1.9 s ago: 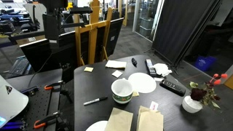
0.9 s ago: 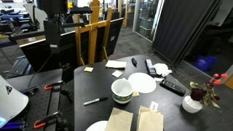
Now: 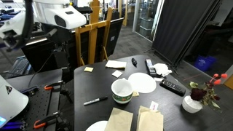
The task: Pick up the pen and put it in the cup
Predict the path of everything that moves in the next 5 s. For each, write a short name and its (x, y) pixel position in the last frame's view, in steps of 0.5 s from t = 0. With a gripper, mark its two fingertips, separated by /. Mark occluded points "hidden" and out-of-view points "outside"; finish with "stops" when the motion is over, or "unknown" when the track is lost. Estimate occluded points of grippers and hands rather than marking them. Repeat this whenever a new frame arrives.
gripper: (67, 71)/(67, 57) (76, 82)/(75, 68) (80, 93)/(78, 79) (84, 99)/(82, 86) (86, 106)/(85, 92) (86, 108)/(85, 94) (90, 106)/(88, 93) (93, 106)/(91, 93) (97, 106)/(93, 93) (98, 105)/(96, 98) (98, 100)/(98, 99)

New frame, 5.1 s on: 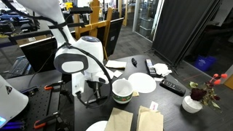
black and gray marker pen: (96, 100) (92, 96) (89, 91) (95, 81) (100, 72) (106, 67) (110, 66) (113, 66) (116, 66) (119, 68) (120, 71)
gripper: (98, 100)/(98, 99) (95, 99)/(94, 97) (92, 93)/(91, 91) (97, 83)/(96, 82) (103, 73)/(102, 72) (111, 67)/(110, 66) (112, 68)/(111, 66) (115, 67)/(115, 66) (119, 67)/(118, 66) (120, 68)/(121, 68) (120, 72)/(121, 71)

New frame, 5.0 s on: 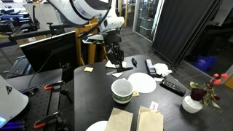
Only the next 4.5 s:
black and gray marker pen: (120, 71) (120, 76) (121, 79) (122, 82) (124, 84) (125, 87) (125, 89) stops
gripper: (120, 72)/(121, 71) (120, 78)/(121, 77) (121, 80)/(122, 79) (123, 82)/(124, 81) (124, 85)/(125, 85) (124, 86)/(127, 84) (122, 84)/(129, 79) (123, 76)/(131, 71) (120, 63)/(126, 59) (116, 55)/(118, 51)

